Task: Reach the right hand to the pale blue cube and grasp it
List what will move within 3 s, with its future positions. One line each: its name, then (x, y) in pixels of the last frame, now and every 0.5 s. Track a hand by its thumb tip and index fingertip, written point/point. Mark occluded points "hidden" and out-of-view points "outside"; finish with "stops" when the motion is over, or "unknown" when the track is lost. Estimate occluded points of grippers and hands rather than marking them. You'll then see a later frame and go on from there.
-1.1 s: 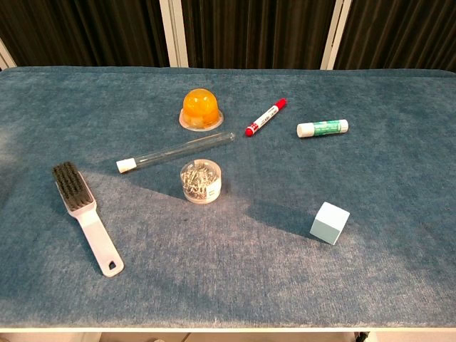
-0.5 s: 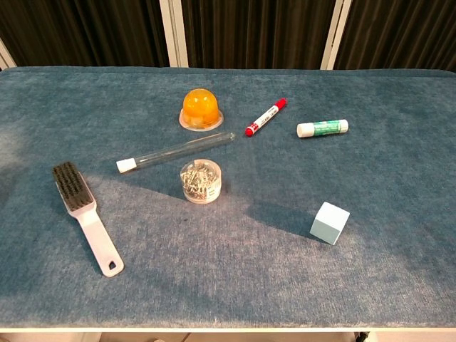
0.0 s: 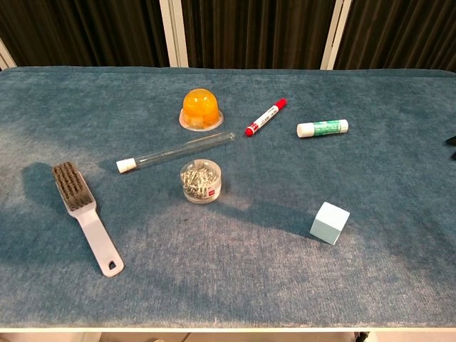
pale blue cube: (330, 223) (330, 223) (330, 223) (330, 223) (331, 222) (333, 190) (336, 143)
five-fingered robot hand: outside (404, 224)/(353, 159) (356, 227)/(305, 173) (343, 239)/(301, 197) (339, 240)/(310, 209) (339, 203)/(323, 181) (340, 156)/(327, 131)

